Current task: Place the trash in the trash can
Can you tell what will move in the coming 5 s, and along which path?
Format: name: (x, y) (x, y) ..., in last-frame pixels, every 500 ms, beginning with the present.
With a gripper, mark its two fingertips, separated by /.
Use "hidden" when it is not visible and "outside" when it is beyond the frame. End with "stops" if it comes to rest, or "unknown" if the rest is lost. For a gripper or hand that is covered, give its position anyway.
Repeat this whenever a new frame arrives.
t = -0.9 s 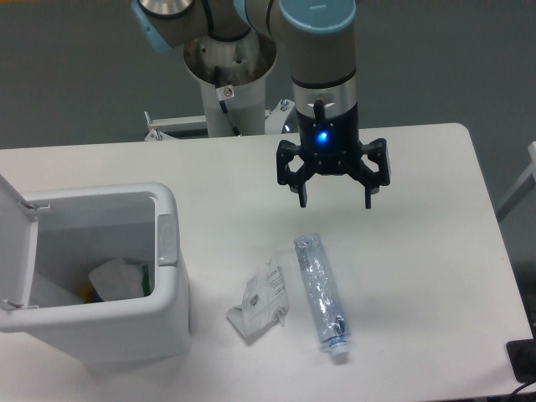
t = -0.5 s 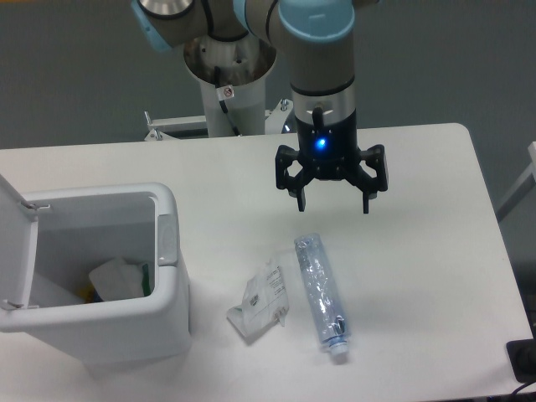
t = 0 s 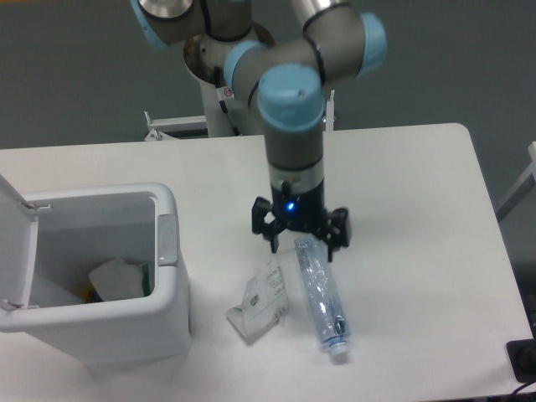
white plastic wrapper: (260, 303) (260, 303) (260, 304) (255, 311) (265, 331) (264, 333) (196, 292) (113, 269) (126, 281) stops
gripper: (338, 249)/(285, 244) (285, 282)/(246, 258) (264, 293)/(236, 274) (253, 291)/(253, 291) (258, 315)/(258, 315) (280, 301)/(280, 301) (169, 239)/(169, 239) (113, 220)/(78, 212) (205, 213)/(130, 205) (336, 291)/(276, 299) (362, 308)/(311, 309)

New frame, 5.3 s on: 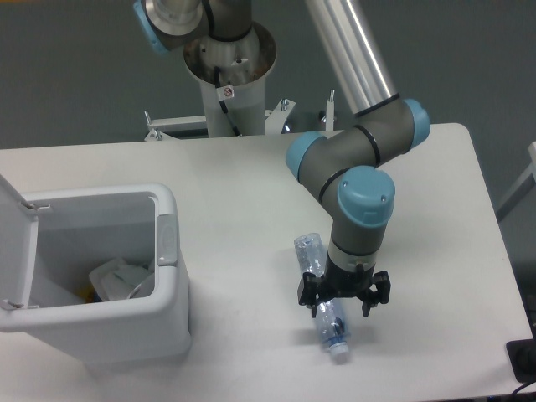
clear plastic bottle: (322, 296) (322, 296) (322, 296) (323, 296) (325, 298) (326, 296) (330, 319) (311, 342) (197, 302) (83, 267) (80, 266)
gripper: (364, 312)/(317, 313) (353, 319)/(307, 319) (352, 317)/(307, 318) (347, 316)/(308, 316) (343, 316)/(312, 317) (343, 316)/(313, 317) (350, 327)/(317, 328) (350, 385)/(306, 388) (228, 330)/(166, 322) (75, 295)/(19, 277) (100, 291)/(23, 266)

